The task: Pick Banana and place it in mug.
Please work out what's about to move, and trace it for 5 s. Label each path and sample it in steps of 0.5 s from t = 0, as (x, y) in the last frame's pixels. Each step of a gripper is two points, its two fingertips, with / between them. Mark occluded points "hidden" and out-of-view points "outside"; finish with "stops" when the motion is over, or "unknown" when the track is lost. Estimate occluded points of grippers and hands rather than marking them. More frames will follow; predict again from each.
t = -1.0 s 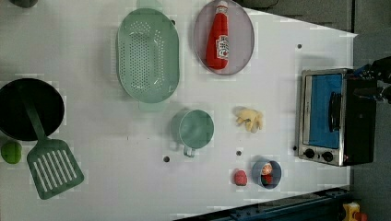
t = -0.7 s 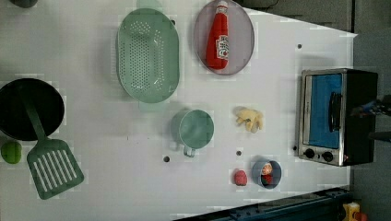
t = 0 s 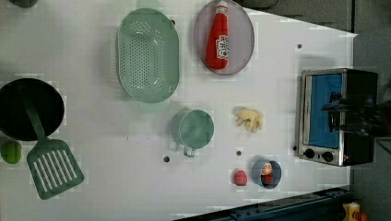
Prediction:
peeled yellow toy banana: (249, 119) (249, 119) (249, 119) (250, 117) (250, 116) (268, 113) (301, 110) (325, 108) (276, 118) (228, 124) (207, 118)
black robot gripper: (323, 108)/(339, 128) (268, 131)/(288, 136) (256, 121)/(271, 120) (252, 121)/(264, 121) (248, 122)/(257, 121) (263, 121)/(271, 121) (296, 119)/(303, 121) (319, 119)/(325, 121) (271, 131)/(278, 131) (223, 137)/(231, 136) (203, 130)/(211, 130)

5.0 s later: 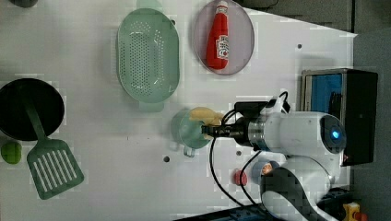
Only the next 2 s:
peeled yellow toy banana: (206, 118) (198, 126) stops
black robot gripper: (202, 129)/(210, 129) (197, 139)/(213, 136) (258, 126)/(273, 131) (319, 113)/(334, 126) (351, 106)/(365, 124)

